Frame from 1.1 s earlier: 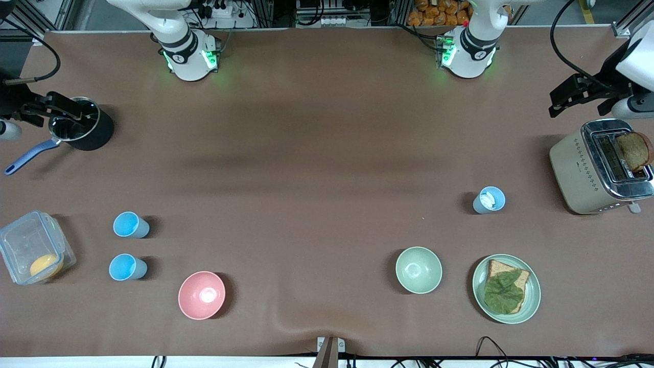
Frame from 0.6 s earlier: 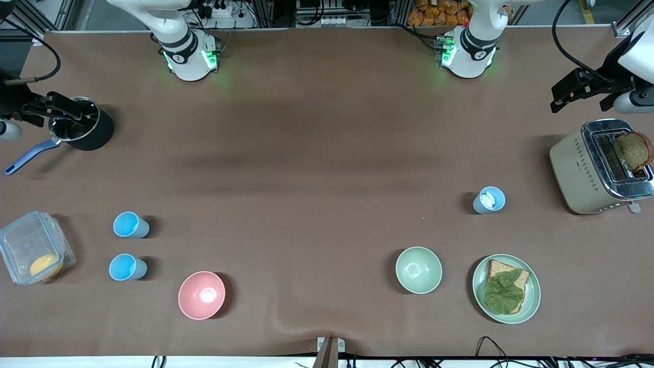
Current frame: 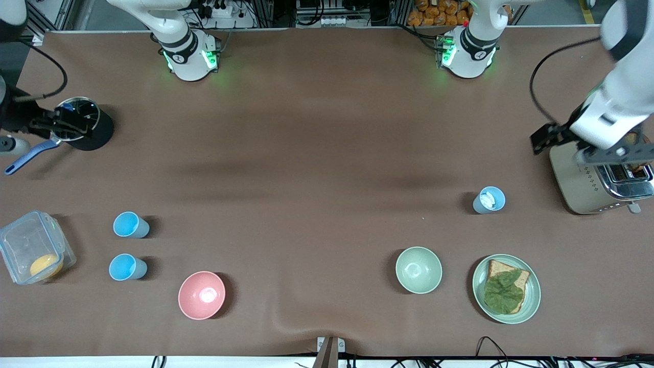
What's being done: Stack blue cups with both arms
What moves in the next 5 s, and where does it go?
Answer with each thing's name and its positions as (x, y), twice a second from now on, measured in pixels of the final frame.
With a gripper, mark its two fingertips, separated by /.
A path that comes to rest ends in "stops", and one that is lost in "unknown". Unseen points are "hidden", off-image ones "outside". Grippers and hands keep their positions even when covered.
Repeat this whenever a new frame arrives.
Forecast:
empty blue cup: (131, 225) (131, 225) (131, 225) (130, 224) (129, 220) (128, 216) (127, 203) (126, 165) (165, 142) (199, 142) (243, 147)
blue cup with white contents: (489, 200) (489, 200) (489, 200) (480, 200) (447, 200) (414, 200) (373, 195) (313, 180) (301, 171) stops
robot's left gripper: (535, 153)/(575, 150) (511, 178)/(543, 175) (495, 192)/(523, 190) (488, 198)/(511, 197) (496, 200)/(499, 200) (462, 205)/(463, 205) (369, 190)/(370, 190) (320, 176)/(321, 176) (310, 167)/(311, 167) (301, 163)/(322, 159) (368, 164)/(402, 151)
robot's right gripper: (51, 136)/(90, 135) (65, 182)/(98, 184) (91, 208)/(119, 212) (94, 214)/(121, 219) (116, 218)/(130, 221) (124, 219)/(125, 220) (110, 200)/(111, 200) (114, 164)/(115, 164) (154, 142)/(155, 142) (179, 141)/(180, 142) (236, 144)/(237, 145)

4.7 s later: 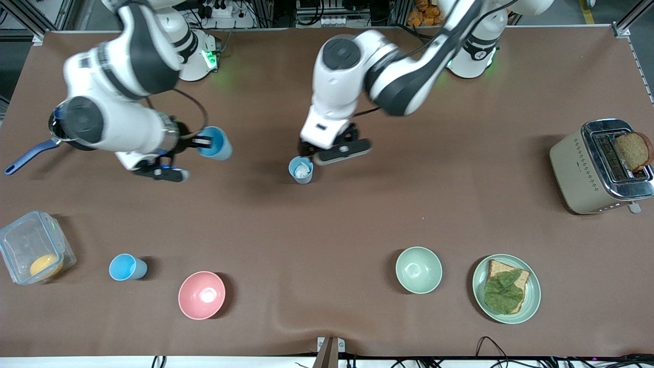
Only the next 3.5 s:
empty blue cup: (214, 143) (267, 151) (288, 155) (299, 159) stops
robot's left gripper: (312, 160)/(342, 151) (427, 171)/(462, 157) (513, 168)/(553, 158) (530, 158)/(573, 150) (533, 155)/(577, 147) (534, 152)/(578, 145) (533, 146)/(577, 138) (536, 137)/(581, 129)
robot's right gripper: (204, 142)/(205, 143) (258, 149)/(259, 149) (278, 154)/(279, 154) (290, 157)/(291, 158) (276, 150)/(291, 156) (191, 141)/(221, 145) (126, 141)/(157, 143) (93, 143)/(129, 141)

